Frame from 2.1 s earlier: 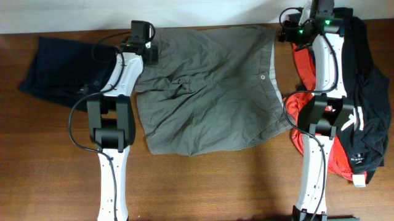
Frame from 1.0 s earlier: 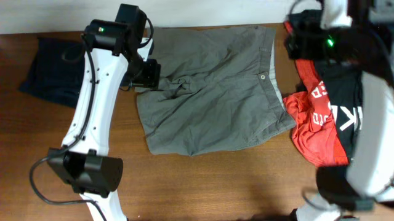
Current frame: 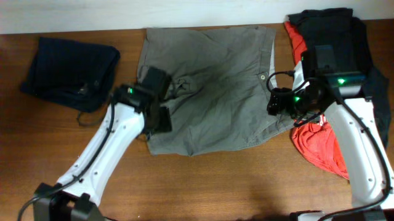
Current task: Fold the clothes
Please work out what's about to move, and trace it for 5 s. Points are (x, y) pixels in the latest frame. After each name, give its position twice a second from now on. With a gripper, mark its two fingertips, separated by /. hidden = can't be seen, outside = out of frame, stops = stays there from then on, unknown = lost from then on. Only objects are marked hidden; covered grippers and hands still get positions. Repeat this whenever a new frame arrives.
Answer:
grey shorts: (209, 90) (209, 90) (208, 91) (205, 93) (199, 96) stops
robot's left gripper: (141, 130)/(163, 127) (147, 152)/(165, 148) (150, 150)/(167, 146) (147, 150)/(147, 150) (124, 142)/(139, 137) (125, 152)/(140, 148) (130, 160)/(144, 155) (132, 164)/(145, 158) (131, 164)/(140, 154) (132, 154)/(135, 147) (133, 149)/(133, 149)
robot's right gripper: (268, 108)/(294, 114) (266, 110)/(292, 116) (266, 109)/(292, 115) (266, 109)/(292, 115) (267, 120)/(293, 126) (264, 137)/(290, 144) (260, 136)/(280, 145) (258, 134)/(275, 145) (258, 128)/(274, 139) (261, 127)/(269, 133) (263, 131)/(264, 131)

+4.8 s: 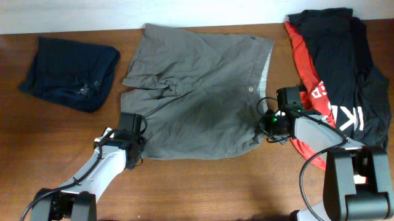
grey shorts: (198, 96) (202, 98) (205, 104) (204, 111) (201, 106) (205, 97) (205, 91) (200, 86) (197, 90) (212, 100) (217, 99)
robot's left gripper: (133, 150)/(133, 150) (130, 142)/(130, 142) (112, 124)/(112, 124) (103, 128)/(103, 128) (110, 105)/(110, 105) (128, 67)/(128, 67) (134, 57)/(134, 57) (107, 60)/(107, 60) (91, 67)/(91, 67) (118, 69)/(118, 69) (135, 58)/(135, 58)
robot's right gripper: (263, 130)/(263, 131) (267, 142)/(267, 143) (280, 140)/(281, 140) (283, 165)/(283, 165) (282, 136)/(282, 137) (285, 113)/(285, 113) (288, 104)/(288, 105) (288, 94)/(289, 94) (280, 109)/(280, 110) (304, 128)/(305, 129) (304, 105)/(304, 105)

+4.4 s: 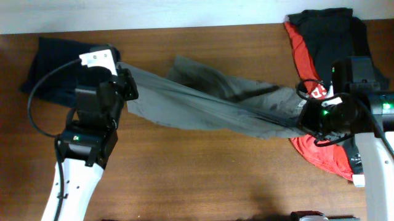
grey shorts: (211, 101) (216, 99) (220, 98) (225, 96) (225, 96) (226, 95) (226, 94) (226, 94) (219, 95) (201, 98) (190, 100)
robot's left gripper: (114, 69)/(115, 69) (133, 60)/(133, 60) (141, 57)/(141, 57) (148, 60)/(156, 59) (137, 62)/(164, 57) (137, 66)/(165, 61) (144, 71)/(171, 68) (140, 72)/(167, 70) (112, 65)/(142, 60) (106, 66)/(136, 61) (106, 70)/(137, 66)
robot's right gripper: (304, 127)/(304, 127) (305, 109)/(306, 109) (293, 102)/(293, 102) (299, 82)/(305, 85) (294, 84)/(320, 98) (294, 73)/(317, 81) (287, 85)/(287, 85) (284, 90)/(284, 90) (261, 91)/(261, 91) (231, 89)/(231, 89) (224, 89)/(225, 89)

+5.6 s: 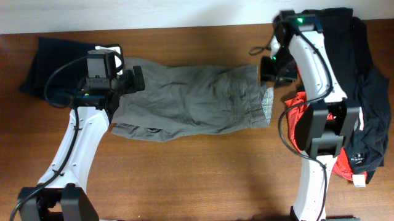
grey shorts: (190, 100) (190, 100) (190, 100) (190, 100) (190, 100) (190, 100) (189, 100) (186, 100) (197, 100) (208, 100) (198, 100)
robot's left gripper: (107, 77)/(138, 73) (108, 81)/(139, 79) (120, 89)/(145, 89) (138, 96)/(138, 96) (138, 97)/(138, 97) (138, 97)/(138, 97) (138, 97)/(138, 97) (138, 97)/(138, 97) (147, 99)/(147, 99) (164, 100)/(164, 100) (165, 100)/(165, 100)
robot's right gripper: (262, 86)/(274, 88) (255, 98)/(265, 100) (262, 97)/(271, 99) (271, 94)/(283, 98) (254, 95)/(271, 103) (262, 95)/(277, 106) (260, 93)/(271, 104) (233, 102)/(235, 104) (261, 100)/(262, 101) (267, 84)/(267, 85) (214, 79)/(214, 79)

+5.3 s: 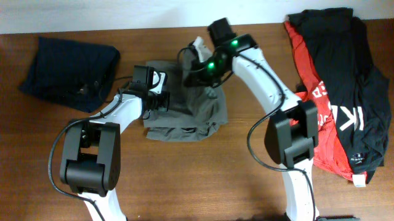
grey shorts: (186, 100) (183, 101) (181, 101) (180, 101) (179, 101) (179, 101) (180, 101) (194, 99) (201, 98) (187, 83) (169, 65)
robot's left gripper: (164, 100)/(164, 100) (152, 95)/(161, 96) (108, 69)/(125, 66) (100, 72)/(116, 67) (111, 80)/(129, 76) (133, 94)/(154, 90) (139, 107)/(160, 102) (160, 97)/(177, 94) (180, 96)/(181, 96) (164, 65)/(164, 64) (154, 35)/(155, 34)
robot's right gripper: (184, 84)/(185, 84) (176, 89)/(176, 89) (171, 83)/(175, 83) (152, 92)/(171, 90) (210, 77)/(231, 82) (233, 76)/(256, 81) (235, 77)/(259, 81) stops

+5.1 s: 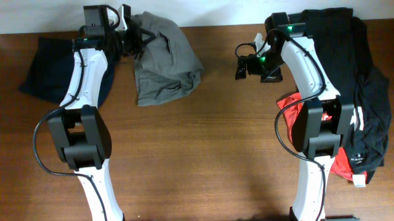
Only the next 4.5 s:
grey shorts: (165, 61) (166, 73) (160, 80) (160, 81) (166, 81) (175, 79) (183, 77) (180, 66) (161, 41) (146, 22)
robot's left gripper: (153, 38)/(154, 38) (143, 68)/(145, 68) (130, 80)/(139, 80) (123, 80)/(140, 83) (133, 86)/(151, 91) (158, 87)/(158, 87) (164, 83)/(165, 83) (159, 67)/(161, 67) (146, 42)/(148, 41) (106, 7)/(108, 6)

